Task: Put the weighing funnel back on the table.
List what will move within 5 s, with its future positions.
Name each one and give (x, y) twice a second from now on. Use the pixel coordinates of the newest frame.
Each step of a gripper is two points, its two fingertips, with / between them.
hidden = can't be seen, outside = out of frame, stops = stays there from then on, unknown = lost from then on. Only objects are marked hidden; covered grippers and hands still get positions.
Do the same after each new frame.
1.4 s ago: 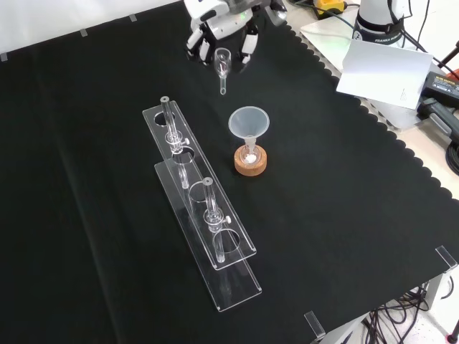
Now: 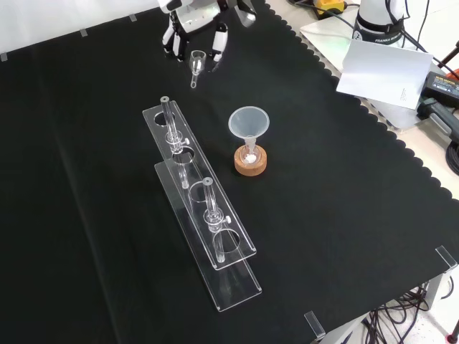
glass weighing funnel: (196, 66) (184, 72) (169, 91) (163, 102) (158, 113) (154, 119) (152, 123) (151, 127) (151, 127) (151, 125) (151, 123)
robot gripper: (180, 65)/(212, 71) (169, 72)/(199, 78) (153, 91)/(185, 95) (147, 102)/(179, 105) (141, 113)/(173, 113) (138, 120)/(169, 117) (136, 125)/(167, 119) (136, 131)/(167, 123) (136, 130)/(167, 122) (136, 127)/(167, 120) (136, 125)/(167, 119)

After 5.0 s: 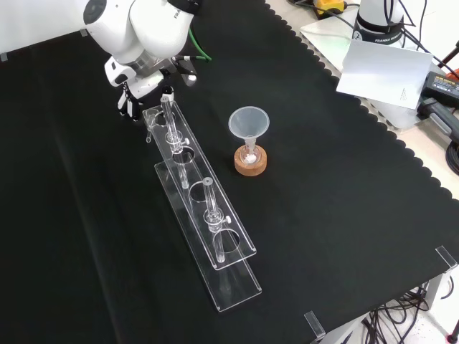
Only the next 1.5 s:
robot gripper: (136, 125)/(167, 119) (128, 125)/(169, 118) (121, 125)/(170, 117) (117, 125)/(171, 117)

